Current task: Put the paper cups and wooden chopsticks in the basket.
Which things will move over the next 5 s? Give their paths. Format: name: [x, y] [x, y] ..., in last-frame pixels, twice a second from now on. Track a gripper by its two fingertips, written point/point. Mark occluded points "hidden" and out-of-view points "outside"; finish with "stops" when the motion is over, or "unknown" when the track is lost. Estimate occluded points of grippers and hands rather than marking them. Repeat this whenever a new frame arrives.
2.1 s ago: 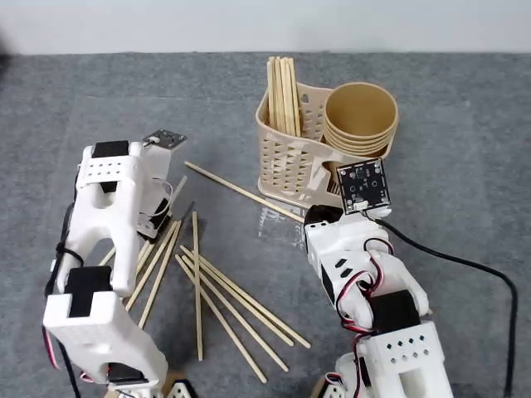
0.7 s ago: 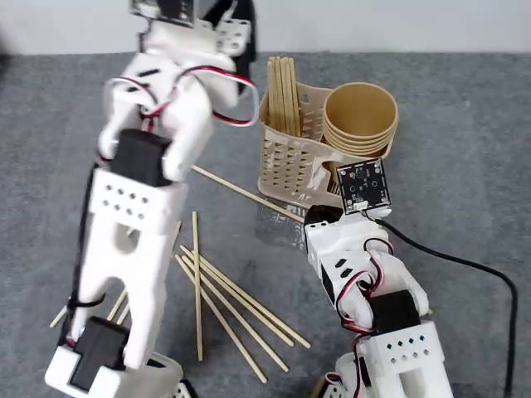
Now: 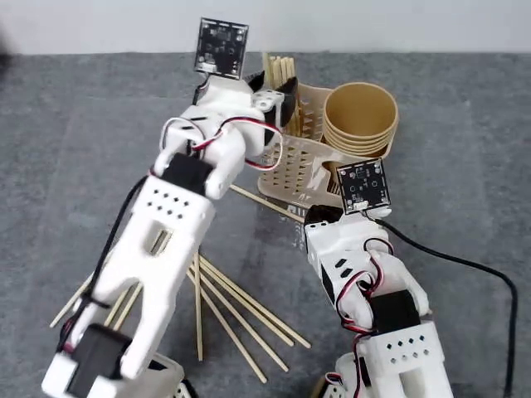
wooden chopstick: [245, 296] [245, 296] [245, 296] [245, 296] [243, 294] [257, 289] [266, 240] [264, 163] [263, 85] [268, 67] [279, 88]
wooden chopstick: [238, 296] [238, 296] [238, 296] [238, 296] [237, 293] [253, 289] [263, 242] [263, 165] [262, 87] [267, 69] [275, 90]
wooden chopstick: [197, 286] [197, 286] [197, 286] [197, 286] [198, 286] [188, 290] [180, 294] stops
left gripper: [263, 71]/[295, 78] [139, 114]/[178, 114] [66, 187]/[106, 177] [77, 209]/[112, 199] [81, 217]/[114, 207] [81, 217]/[114, 207] [81, 218]/[115, 208] [82, 218]/[115, 208] [82, 219]/[115, 209] [86, 224]/[119, 216] [91, 232]/[125, 227]
right gripper: [312, 208]/[342, 210] [282, 246]/[309, 236] [242, 308]/[264, 287] [234, 310]/[255, 289] [233, 302]/[248, 288] [246, 289]/[256, 281] [253, 231]/[262, 225] [251, 144]/[262, 139] [249, 57]/[262, 54] [255, 67]/[272, 61] [267, 140]/[289, 131]

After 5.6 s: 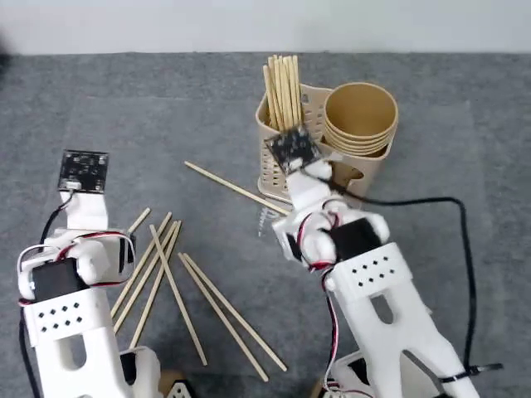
wooden chopstick: [134, 277] [134, 277] [134, 277] [135, 277] [136, 276] [136, 275] [141, 273] [143, 271] [144, 271] [144, 270] [137, 263]
wooden chopstick: [140, 286] [140, 286] [140, 286] [140, 285] [137, 282] [136, 281] [142, 280] [142, 276] [142, 276] [142, 277] [135, 269]
wooden chopstick: [154, 290] [154, 290] [154, 290] [151, 290] [140, 285] [138, 284] [144, 284] stops
left gripper: [98, 242]/[133, 241] [114, 255]/[149, 260] [123, 260]/[156, 271] [136, 259]/[163, 268] [151, 249]/[165, 256] [154, 247]/[166, 253] [166, 240]/[179, 246] [167, 233]/[177, 239] [166, 234]/[175, 239] [163, 234]/[173, 239] [163, 218]/[173, 223]
right gripper: [280, 229]/[309, 214] [282, 251]/[309, 237] stops

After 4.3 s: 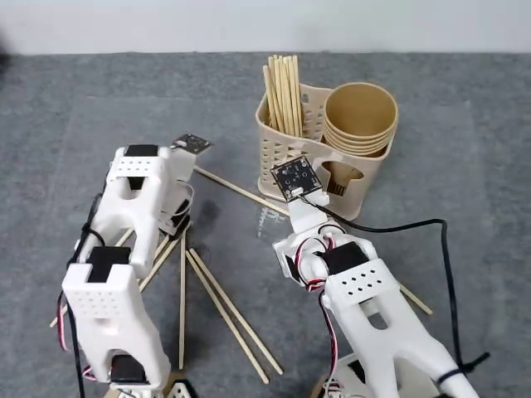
wooden chopstick: [144, 270] [144, 270] [126, 251] [128, 255] [130, 259] [131, 261] [131, 261] [131, 261] [131, 261] [126, 260] [121, 253]
wooden chopstick: [142, 277] [142, 276] [124, 260] [179, 180] [234, 101] [273, 78] [283, 116] stops
left gripper: [165, 235]/[175, 240] [164, 232]/[174, 237] [162, 197]/[172, 201] [205, 121]/[217, 123] [248, 45]/[263, 46] [270, 8]/[300, 13] [212, 52]/[257, 60] [116, 143]/[153, 151] [112, 207]/[145, 219] [123, 221]/[147, 232] [132, 214]/[147, 222]

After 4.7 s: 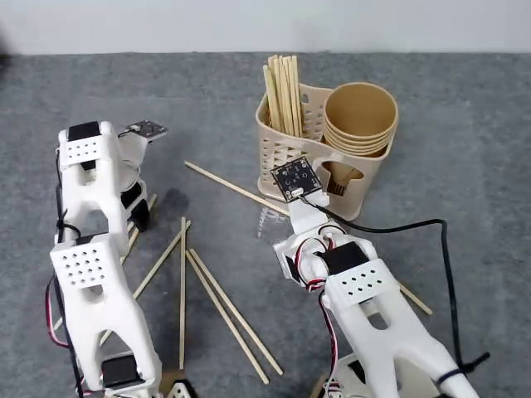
wooden chopstick: [100, 268] [101, 260] [102, 253] [101, 250] [100, 250] [98, 247] [92, 245] [91, 247] [93, 249] [95, 251] [99, 253]
wooden chopstick: [122, 259] [120, 249] [119, 238] [117, 237] [117, 237] [113, 235] [109, 235] [112, 241] [113, 242] [114, 242] [118, 245]
left gripper: [126, 222]/[144, 231] [135, 208]/[149, 216] [144, 194]/[154, 200] [113, 207]/[136, 219] [107, 222]/[134, 237] [111, 223]/[132, 236] [116, 218]/[126, 228] [121, 220]/[131, 232] [126, 219]/[136, 231] [131, 219]/[141, 231] [137, 218]/[146, 229]

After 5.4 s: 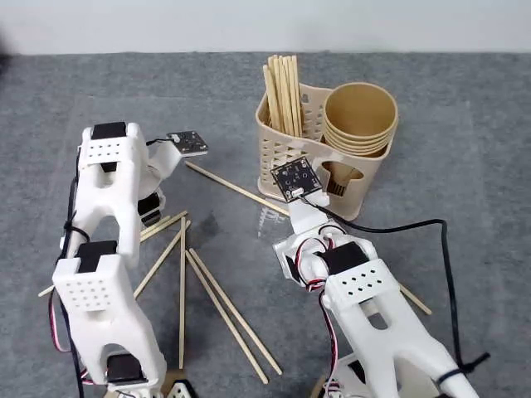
wooden chopstick: [183, 294] [183, 294] [183, 294] [182, 294] [182, 294] [182, 293] [183, 290] [182, 293] [173, 294] stops
wooden chopstick: [124, 250] [124, 250] [124, 250] [125, 250] [127, 253] [131, 257] [130, 246] [123, 186] [200, 91] [251, 93] [282, 116]
wooden chopstick: [144, 284] [144, 284] [144, 284] [142, 281] [138, 276] [133, 262] [131, 250] [126, 190] [203, 93] [250, 101] [277, 129]
left gripper: [143, 216]/[152, 227] [144, 221]/[161, 241] [149, 233]/[172, 257] [152, 231]/[173, 252] [155, 231]/[172, 247] [156, 233]/[165, 242] [154, 224]/[162, 233] [144, 159]/[154, 166] [210, 35]/[228, 38] [254, 17]/[280, 22] [259, 41]/[294, 47]

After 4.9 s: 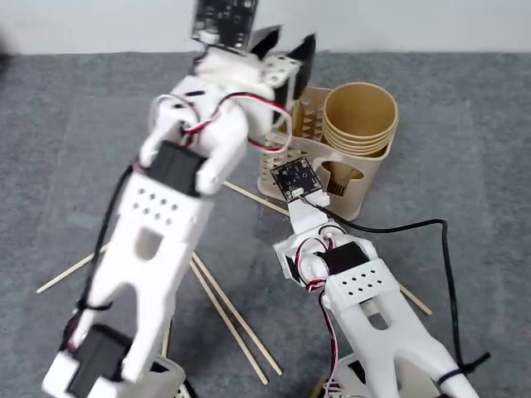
wooden chopstick: [236, 312] [236, 312] [236, 312] [234, 311] [232, 311] [237, 309] [251, 233] [276, 130] [298, 64] [295, 92] [300, 115]
wooden chopstick: [227, 317] [227, 317] [227, 317] [227, 316] [227, 314] [233, 312] [246, 236] [271, 133] [294, 66] [282, 97] [275, 123]
wooden chopstick: [171, 294] [171, 294] [171, 294] [168, 294] [163, 294] stops
wooden chopstick: [277, 129] [275, 133] [273, 138] stops
left gripper: [280, 27]/[314, 34] [176, 100]/[211, 98] [71, 173]/[107, 163] [50, 193]/[86, 181] [50, 199]/[86, 188] [50, 203]/[85, 192] [52, 206]/[88, 194] [53, 208]/[90, 196] [55, 209]/[91, 198] [58, 213]/[94, 202] [62, 216]/[97, 206]
right gripper: [282, 251]/[309, 237] [259, 279]/[283, 262] [235, 306]/[258, 286] [227, 312]/[244, 295] [221, 312]/[234, 300] [222, 307]/[231, 298] [237, 236]/[250, 227] [262, 123]/[278, 116] [283, 49]/[300, 45] [288, 86]/[314, 77] [300, 158]/[336, 143]

